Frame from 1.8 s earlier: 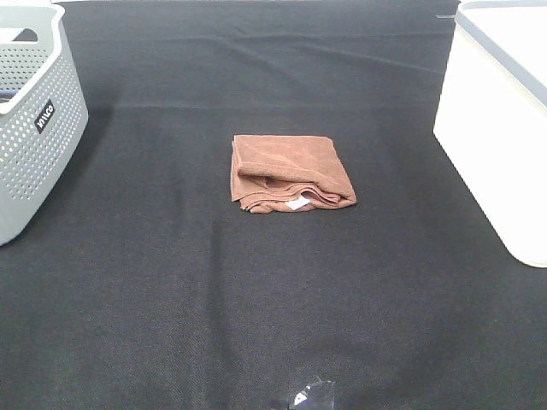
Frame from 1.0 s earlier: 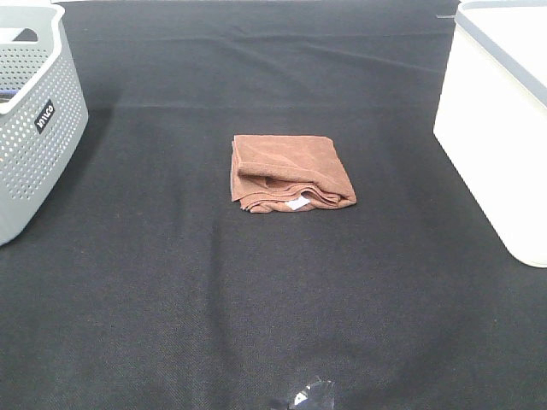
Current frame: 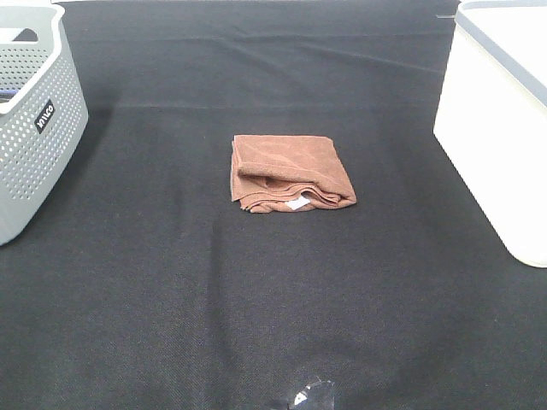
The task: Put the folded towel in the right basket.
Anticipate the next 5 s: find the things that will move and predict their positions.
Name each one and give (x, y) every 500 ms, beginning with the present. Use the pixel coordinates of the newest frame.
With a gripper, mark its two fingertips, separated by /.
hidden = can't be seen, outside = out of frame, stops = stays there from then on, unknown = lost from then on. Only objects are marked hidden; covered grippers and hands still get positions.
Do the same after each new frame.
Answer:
black robot gripper: outside outside outside outside outside outside outside outside (321, 110)/(385, 139) (310, 129)/(368, 156) (297, 141)/(353, 167)

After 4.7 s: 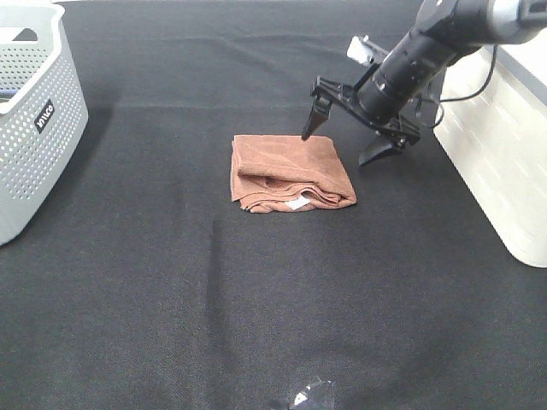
folded brown towel: (291, 173) (290, 173) (286, 173) (265, 169) (272, 119) (353, 41) (429, 20) (500, 48) hidden hidden hidden
black robot gripper: (304, 138)/(361, 164) (291, 142)/(346, 169) (278, 149)/(328, 175) (267, 166)/(287, 173) (257, 111)/(275, 119) outside outside outside outside outside outside

